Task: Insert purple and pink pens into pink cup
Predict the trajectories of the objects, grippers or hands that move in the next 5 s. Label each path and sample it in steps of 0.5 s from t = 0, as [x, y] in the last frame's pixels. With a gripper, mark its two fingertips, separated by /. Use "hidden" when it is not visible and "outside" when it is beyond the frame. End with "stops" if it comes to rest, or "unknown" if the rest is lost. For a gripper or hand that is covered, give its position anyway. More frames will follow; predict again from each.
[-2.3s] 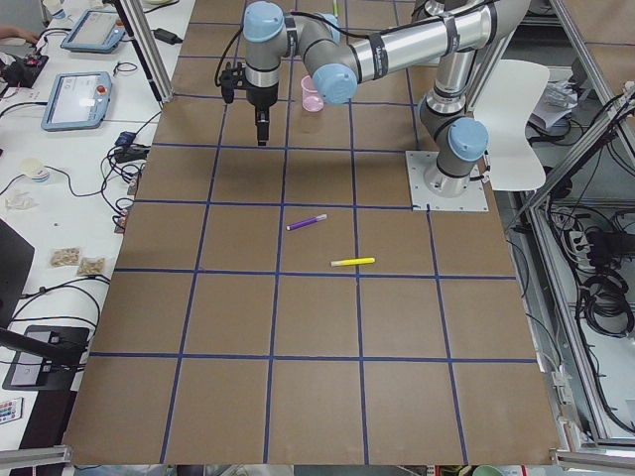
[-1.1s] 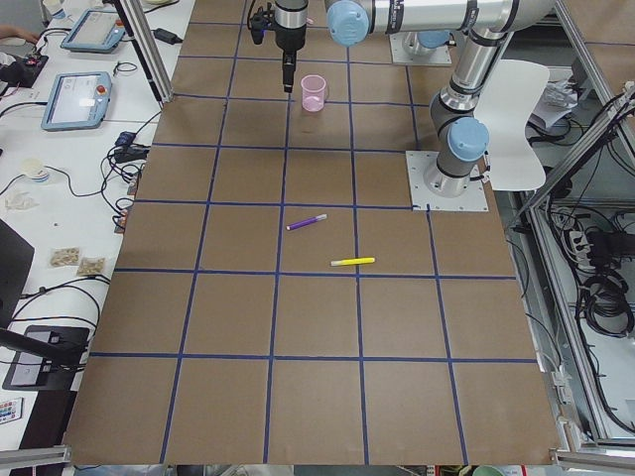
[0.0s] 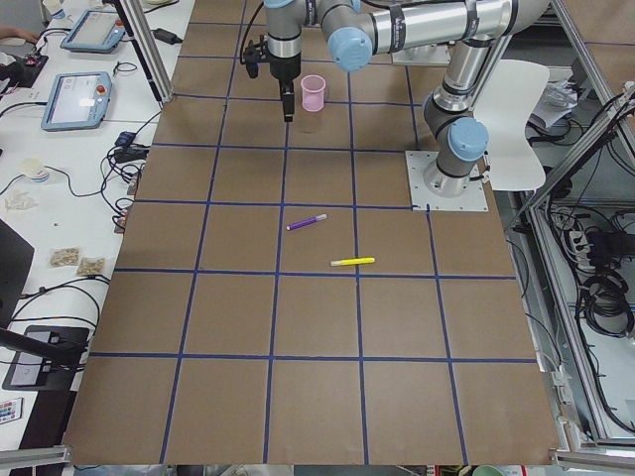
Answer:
purple pen: [307, 222] [307, 222] [307, 222] [307, 222] [307, 222] [307, 222] [307, 221] [307, 218] [299, 213] [290, 207] [289, 205]
pink pen: hidden hidden [301, 17] [301, 17] [301, 17] [301, 17] [300, 13] [299, 5] [299, 2] [300, 6] [306, 24]
left gripper: [289, 122]/[289, 116] [295, 174]/[294, 168] [298, 215]/[295, 207] [295, 230]/[291, 221] [294, 235]/[289, 226] [294, 233]/[290, 226] [294, 230]/[291, 225] [294, 227]/[292, 223] [285, 222]/[283, 218] [274, 217]/[273, 212] [272, 215]/[272, 210]

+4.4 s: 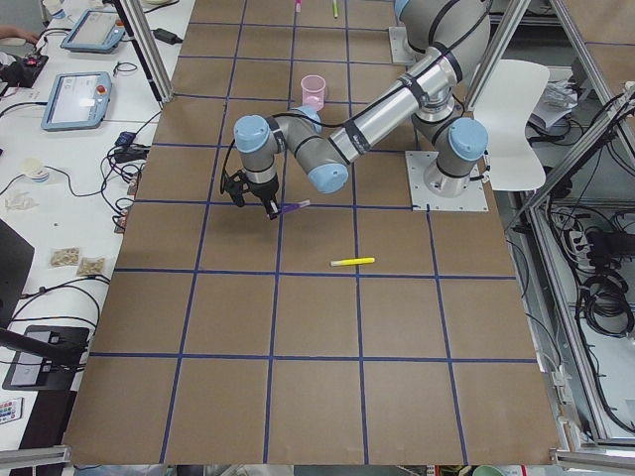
purple pen: [291, 207] [289, 206] [288, 204] [287, 203] [287, 202] [284, 196] [280, 188] [279, 176] [286, 140] [293, 104] [300, 75]
pink pen: [299, 1] [305, 19] [311, 37] [313, 55] [312, 71] [313, 77] [314, 83] stops
left gripper: [275, 217]/[274, 212] [273, 215]/[272, 210] [271, 213]/[271, 208] [270, 212]/[269, 207] [269, 211]/[268, 206] [266, 204]/[265, 199] [262, 196]/[262, 191] [260, 182]/[260, 177] [267, 143]/[268, 139] [273, 104]/[275, 100] [280, 73]/[282, 69]
right gripper: outside outside [314, 36]/[319, 37] [313, 44]/[319, 45] [312, 60]/[318, 61] [311, 56]/[320, 57] [309, 50]/[322, 51] [309, 46]/[324, 47] outside outside outside

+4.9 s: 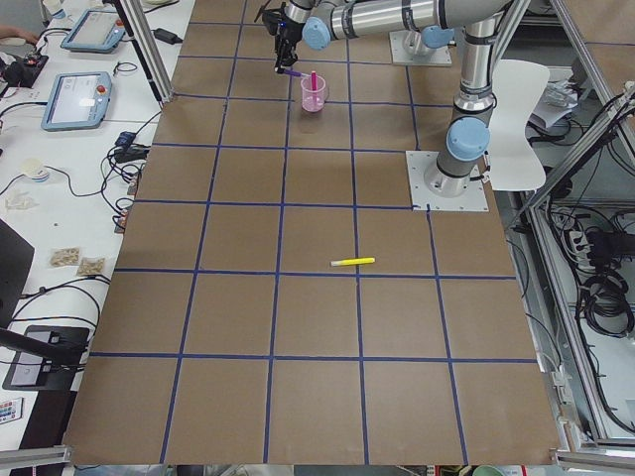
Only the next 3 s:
purple pen: [299, 74] [305, 78] [309, 82] [311, 86] [312, 91] stops
left gripper: [279, 72]/[281, 68] [286, 77]/[288, 73] [292, 80]/[294, 75] [295, 80]/[298, 75] [298, 81]/[301, 74] [290, 84]/[292, 78] [276, 89]/[276, 84]

